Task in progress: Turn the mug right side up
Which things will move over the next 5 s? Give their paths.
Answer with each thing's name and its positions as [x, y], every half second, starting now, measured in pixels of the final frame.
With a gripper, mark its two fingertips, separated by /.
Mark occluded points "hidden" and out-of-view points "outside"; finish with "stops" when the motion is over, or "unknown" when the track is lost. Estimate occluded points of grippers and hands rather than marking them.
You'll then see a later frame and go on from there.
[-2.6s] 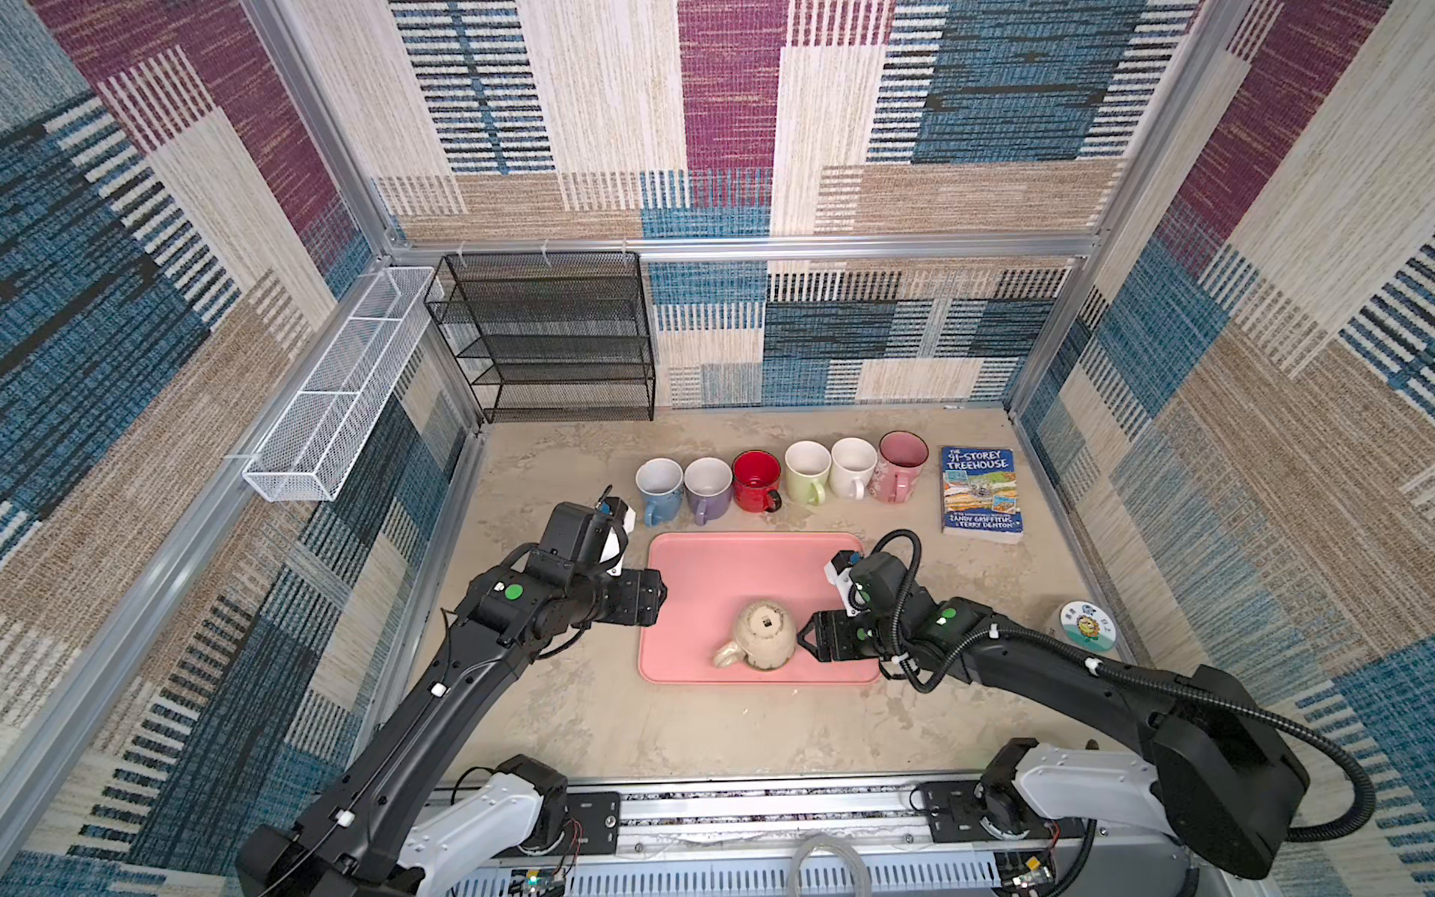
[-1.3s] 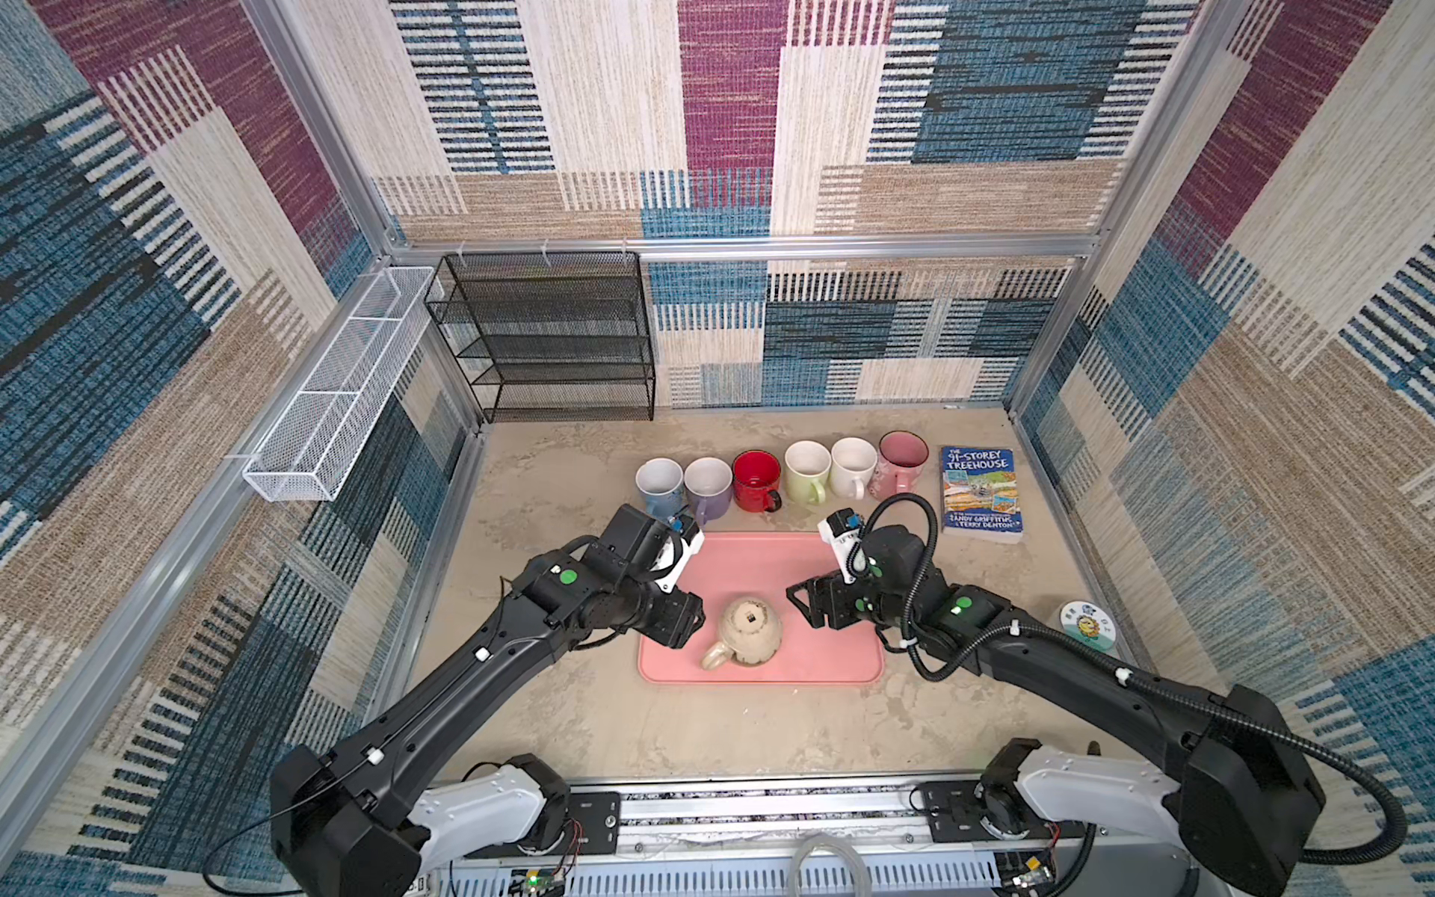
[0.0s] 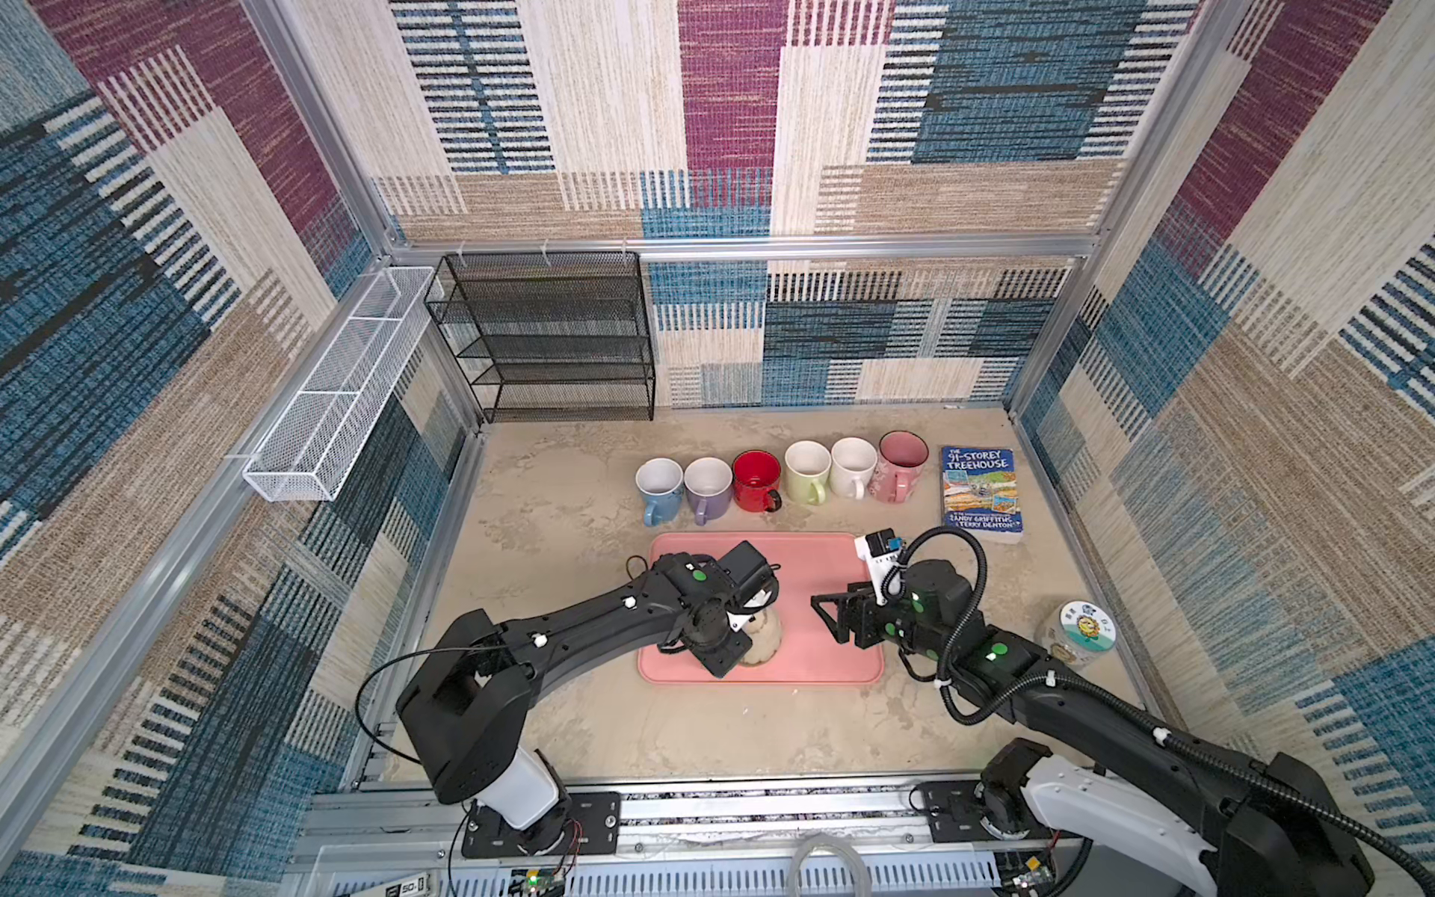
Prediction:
beige mug: [753, 635] [769, 623] [776, 612] [774, 609] hidden hidden [771, 592] [771, 592] [773, 589] [775, 586] [774, 576]
robot's left gripper: [711, 644]/[728, 661] [742, 639]/[759, 651] [756, 631]/[779, 641] [672, 592]/[715, 606] [615, 606]/[663, 621] [608, 613]/[657, 630] [609, 614]/[657, 631] [610, 614]/[660, 631] [611, 614]/[660, 631] [610, 614]/[660, 631] [626, 622]/[674, 637]
robot's right gripper: [812, 602]/[847, 590] [819, 605]/[853, 596] [824, 607]/[858, 603] [779, 631]/[819, 629] [738, 629]/[781, 630] [753, 625]/[781, 624] [782, 629]/[802, 626] [778, 623]/[797, 618] [783, 623]/[798, 619] [785, 619]/[794, 616] [784, 610]/[793, 607]

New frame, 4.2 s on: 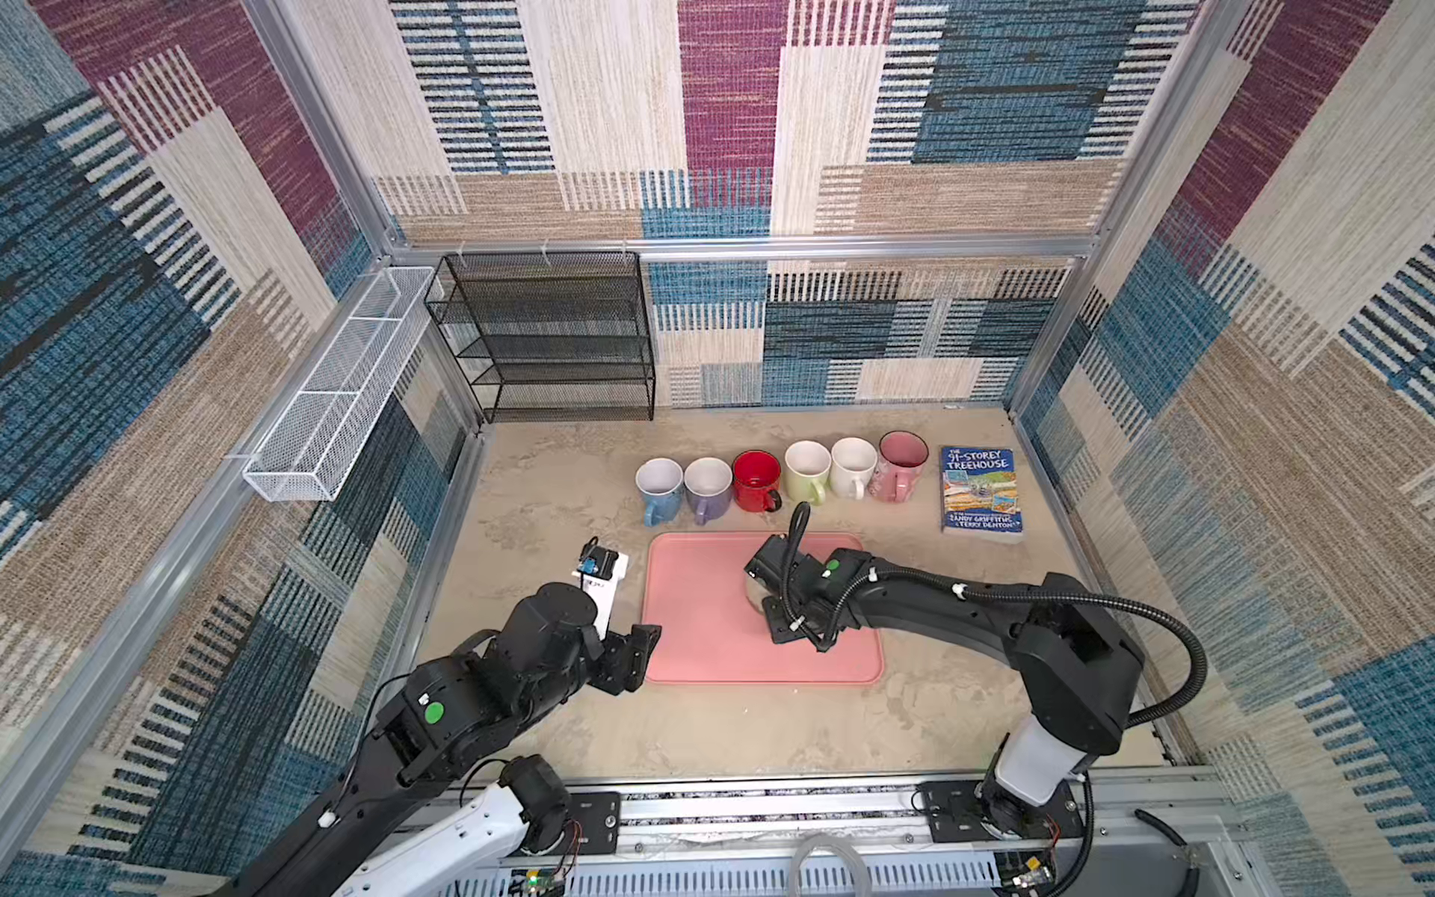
beige mug: [774, 588] [775, 583] [775, 570] [778, 551] [766, 537] [762, 534] [765, 534] [767, 527] [753, 536] [723, 555] [666, 560]
robot's left gripper: [610, 614]/[659, 631] [611, 615]/[661, 632] [646, 626]/[690, 640] [703, 632]/[732, 640] [752, 602]/[769, 607] [763, 579]/[773, 584] [766, 576]/[775, 580] [770, 571]/[774, 572] [758, 581]/[762, 582] [727, 600]/[732, 600] [664, 603]/[672, 600]
robot's right gripper: [784, 621]/[794, 618] [785, 619]/[795, 616] [788, 607]/[797, 605] [790, 587]/[795, 586] [779, 576]/[782, 574] stops

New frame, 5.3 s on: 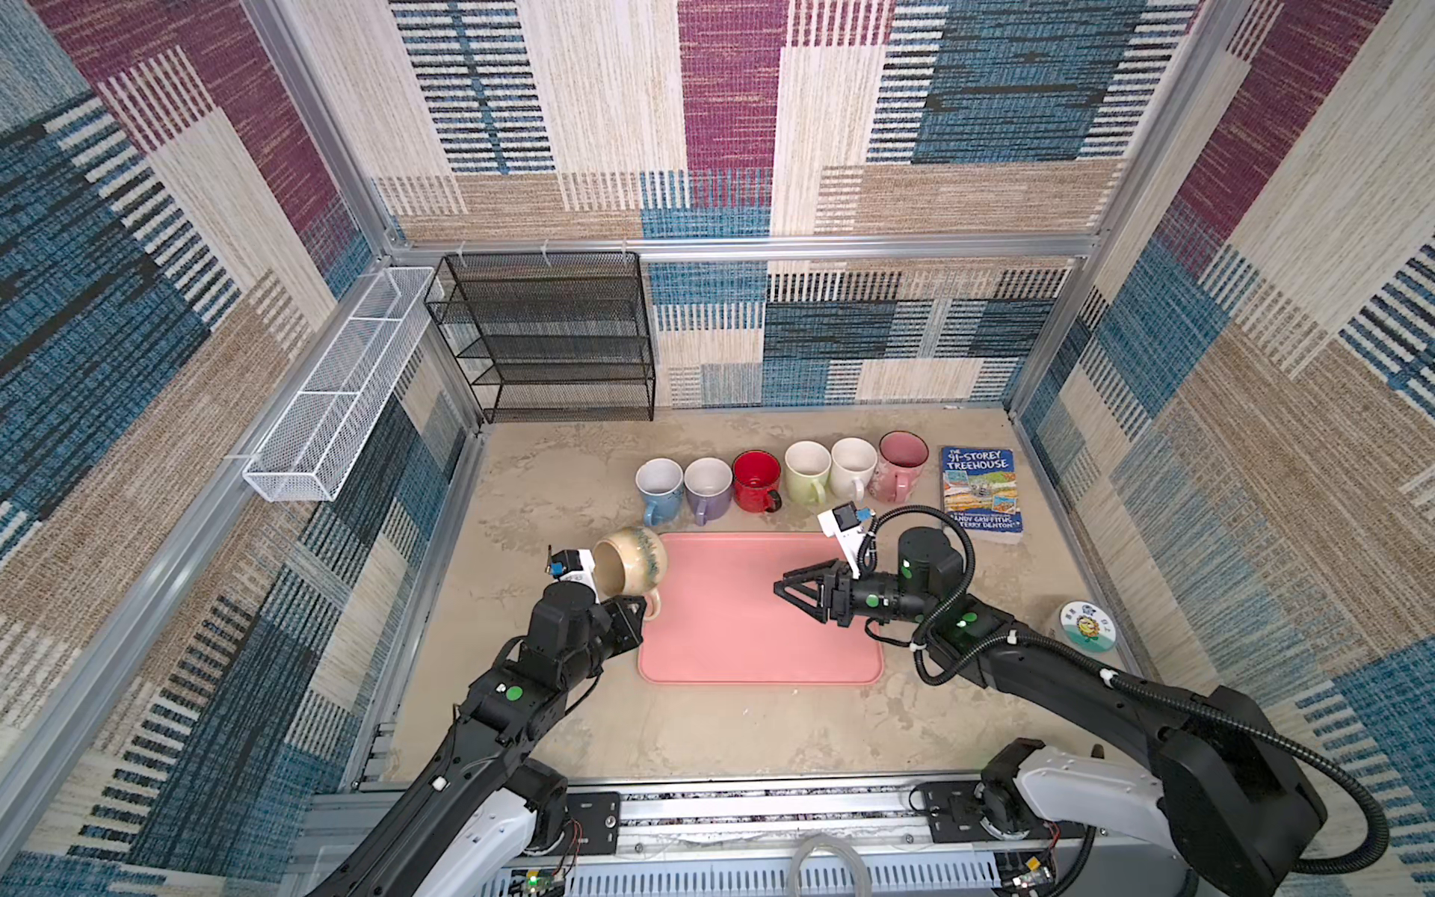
beige mug: [632, 563] [610, 542] [598, 523] hidden hidden hidden hidden hidden [610, 505] stops
robot's left gripper: [634, 604]/[642, 600] [608, 586]/[617, 582] [593, 554]/[603, 550] [592, 554]/[602, 551] [589, 546]/[599, 544] [596, 532]/[606, 532] [600, 528]/[610, 528] [601, 527]/[616, 527] [590, 519]/[616, 519] [566, 525]/[611, 522] [559, 534]/[605, 535]
robot's right gripper: [774, 588]/[783, 580] [787, 604]/[795, 593] [794, 602]/[803, 590] [796, 600]/[807, 588] [798, 598]/[809, 587] [799, 599]/[810, 587] [799, 597]/[811, 586] [800, 596]/[813, 584] [805, 582]/[823, 569] [842, 545]/[895, 536] [916, 532]/[980, 543]

